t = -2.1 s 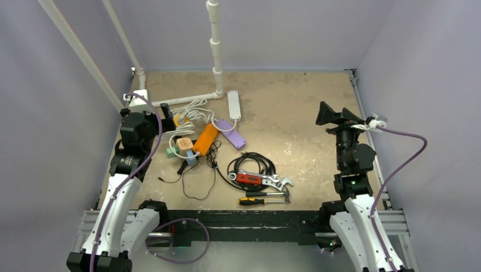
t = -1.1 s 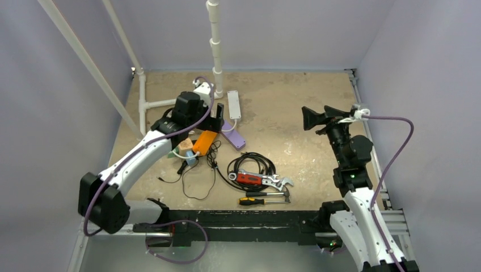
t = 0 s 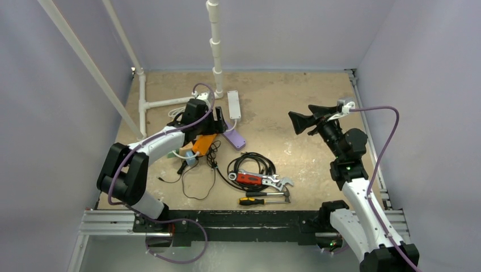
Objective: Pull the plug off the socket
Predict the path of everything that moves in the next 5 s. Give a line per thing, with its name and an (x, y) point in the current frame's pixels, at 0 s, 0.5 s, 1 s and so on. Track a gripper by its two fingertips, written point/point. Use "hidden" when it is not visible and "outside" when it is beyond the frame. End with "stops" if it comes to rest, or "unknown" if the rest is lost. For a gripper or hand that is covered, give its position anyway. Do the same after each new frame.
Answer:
yellow cube socket: hidden (180, 119) (207, 120) hidden (210, 128) (211, 128) (213, 128) (229, 124) (251, 122) (260, 122) (258, 123)
white plug: hidden (185, 118) (211, 119) hidden (217, 126) hidden hidden (232, 121) (254, 119) (263, 119) (261, 120)
orange power strip: (206, 139) (207, 141) (213, 148) (213, 147) (213, 147) (213, 147) (213, 147) (217, 148) (221, 148) stops
purple power strip: (231, 135) (234, 135) (261, 142) (263, 142) (263, 142) (264, 142) (265, 143) (281, 151) (297, 157) (305, 160) (305, 159)
white power strip: (234, 105) (237, 104) hidden (256, 108) (256, 108) (256, 108) (257, 108) (263, 108) hidden hidden hidden
beige cube socket: (184, 145) hidden hidden hidden (186, 144) (186, 144) (186, 143) (197, 137) (214, 126) (221, 121) (220, 121)
small green adapter: (171, 153) hidden hidden hidden (173, 149) (173, 149) (173, 149) hidden hidden (219, 108) hidden
bundled white cord: hidden (167, 133) (188, 125) (192, 126) (196, 130) (197, 131) (197, 131) (212, 131) (234, 121) (244, 117) (241, 118)
coiled white cord: (188, 113) (192, 112) (220, 116) (234, 125) (231, 123) hidden hidden (244, 122) (268, 129) (279, 133) (277, 134)
thin black cable: (197, 170) (197, 170) (197, 171) (195, 171) (195, 171) (195, 171) (195, 171) (197, 168) (203, 162) (205, 159) (201, 156)
robot's left gripper: (212, 128)/(227, 127) (234, 123)/(235, 123) (268, 120)/(269, 121) (255, 109)/(273, 118) (196, 109)/(218, 111) (186, 108)/(208, 109) (188, 110)/(209, 112) (191, 113)/(212, 115) (197, 116)/(218, 118) (208, 125)/(226, 128) (204, 120)/(223, 123)
robot's right gripper: (290, 111)/(309, 105) (291, 112)/(310, 105) (291, 113)/(310, 106) (292, 113)/(310, 106) (254, 104)/(269, 97) (220, 123)/(235, 116) (218, 126)/(229, 120) (252, 121)/(260, 120) (267, 119)/(282, 120) (260, 109)/(278, 107) (260, 116)/(273, 114)

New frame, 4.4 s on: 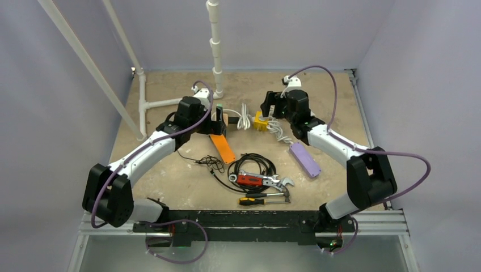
yellow cube socket: (261, 122) (258, 122) (256, 123) (256, 123) (256, 123) (256, 123) (255, 123) (255, 123) (253, 122) (250, 123) (248, 124)
white plug: (264, 119) (261, 119) (259, 120) (259, 120) (259, 120) (259, 120) (258, 120) (258, 120) (255, 120) (252, 121) (250, 122)
orange power strip: (222, 147) (221, 147) (219, 147) (219, 148) (220, 147) (221, 146) (223, 148) (225, 156) (223, 159) (219, 157) (217, 156)
purple power strip: (305, 160) (305, 159) (304, 159) (304, 159) (304, 159) (304, 159) (304, 159) (304, 159) (301, 160) (296, 163) (294, 164)
coiled white cord: (279, 132) (277, 134) (276, 136) (276, 136) (276, 136) (276, 136) (276, 136) (277, 137) (274, 138) (266, 138) (262, 139)
thin black cable: (205, 159) (202, 156) (198, 153) (198, 153) (198, 153) (197, 153) stops
robot's left gripper: (207, 124)/(226, 126) (206, 124)/(225, 127) (206, 118)/(223, 120) (207, 120)/(213, 120) (207, 120)/(211, 120) (211, 119)/(212, 119) (230, 116)/(231, 117) (240, 129)/(241, 129) (226, 127)/(239, 130) (215, 112)/(234, 118) (212, 120)/(231, 125)
robot's right gripper: (262, 106)/(280, 104) (259, 116)/(275, 114) (257, 121)/(269, 118) (257, 121)/(269, 119) (256, 121)/(269, 119) (256, 121)/(269, 119) (258, 122)/(271, 119) (258, 125)/(274, 123) (248, 133)/(262, 130) (250, 113)/(267, 110) (250, 118)/(264, 114)

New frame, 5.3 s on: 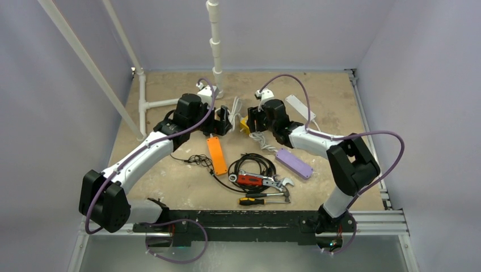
yellow cube socket: (247, 125) (247, 124) (248, 126) (252, 132) (259, 132) (260, 131) (260, 128) (259, 125) (251, 127) (242, 128) (241, 132)
white plug: (250, 122) (250, 122) (250, 124) (255, 129) (263, 129) (265, 127) (265, 124) (266, 122) (258, 124) (250, 125) (248, 126)
orange power strip: (217, 156) (217, 156) (217, 156) (218, 156) (223, 156) (225, 155) (228, 152) (231, 148) (226, 151) (222, 154) (223, 154)
purple power strip: (294, 164) (294, 164) (295, 165) (298, 167) (298, 168) (297, 168) (295, 166) (294, 165) (289, 164) (284, 164) (283, 165)
bundled white cord: (235, 114) (235, 114) (236, 114) (241, 114) (252, 111) (255, 110) (254, 106) (253, 103) (243, 105) (232, 107) (229, 105)
coiled white cord: (262, 140) (262, 140) (261, 142) (262, 146) (268, 148) (268, 148) (268, 145) (267, 142) (264, 144) (262, 146) (261, 147)
robot's left gripper: (212, 120)/(231, 126) (213, 122)/(231, 127) (215, 123)/(233, 128) (235, 123)/(249, 126) (245, 126)/(256, 130) (240, 122)/(255, 130) (243, 129)/(257, 137) (244, 133)/(258, 139) (239, 131)/(253, 140) (234, 125)/(248, 139) (236, 128)/(246, 141)
robot's right gripper: (248, 123)/(260, 119) (247, 125)/(257, 122) (250, 125)/(251, 125) (254, 130)/(256, 130) (263, 132)/(265, 131) (265, 129)/(266, 128) (269, 125)/(270, 125) (267, 124)/(269, 124) (259, 126)/(260, 126) (252, 127)/(253, 126) (250, 130)/(251, 129)

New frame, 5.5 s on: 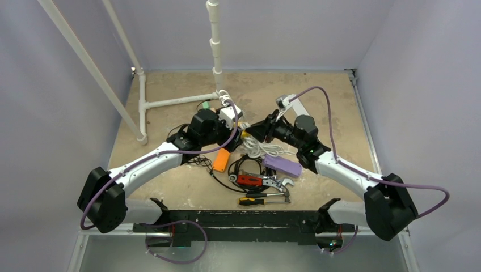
purple power strip: (283, 165) (283, 166) (283, 167) (283, 167) (283, 167) (283, 167) (283, 167) (284, 168) (285, 169) (288, 170) (290, 171)
bundled white cord: (227, 103) (230, 106) (232, 110) (233, 110) (234, 110) (234, 109) (234, 109) (236, 108) (238, 106) (240, 106) (242, 105)
coiled white cord: (260, 148) (255, 152) (250, 156) (250, 156) (250, 156) (250, 156) (250, 156) (252, 155) (254, 154) stops
robot's right gripper: (246, 128)/(250, 125) (244, 122)/(252, 118) (251, 136)/(256, 132) (249, 139)/(253, 134) (246, 142)/(249, 139) (245, 142)/(248, 140) (246, 140)/(247, 139) (249, 136)/(250, 135) (250, 135)/(251, 135) (255, 135)/(256, 134) (258, 133)/(259, 133)

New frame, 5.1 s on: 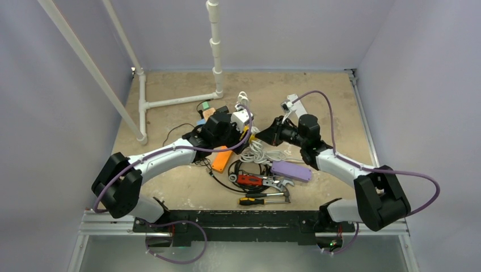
bundled white cord: (242, 105) (241, 105) (241, 105) (241, 104) (241, 104) (241, 105) (238, 109) (238, 109) (238, 108) (250, 106) (254, 106)
robot's left gripper: (237, 133)/(248, 143) (235, 133)/(245, 143) (234, 133)/(244, 143) (236, 134)/(246, 144) (235, 133)/(244, 143) (233, 136)/(242, 147) (231, 138)/(240, 149) (232, 139)/(240, 151) (230, 136)/(243, 151) (228, 124)/(245, 132) (235, 130)/(249, 127)
robot's right gripper: (257, 133)/(258, 133) (255, 134)/(256, 133) (254, 133)/(255, 133) (256, 132)/(257, 131) (255, 133)/(256, 132) (254, 132)/(259, 130) (252, 139)/(257, 135) (249, 141)/(252, 138) (249, 139)/(250, 138) (257, 133)/(257, 132) (258, 133)/(259, 133)

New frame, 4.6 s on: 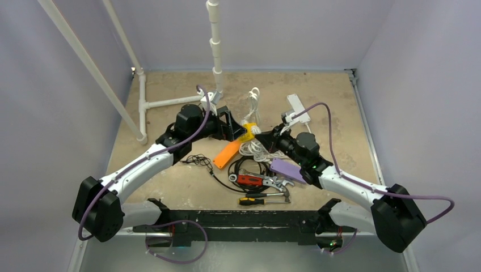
yellow cube socket: (248, 133) (247, 133) (245, 135) (244, 135) (243, 135) (242, 135) stops
white plug: (256, 131) (256, 131) (254, 133) (252, 133) (252, 134) (250, 134) stops
robot's right gripper: (257, 133)/(258, 133) (257, 134)/(258, 133) (254, 136)/(256, 135) (254, 137)/(255, 136) (253, 137)/(254, 136) (250, 137)/(252, 137) stops

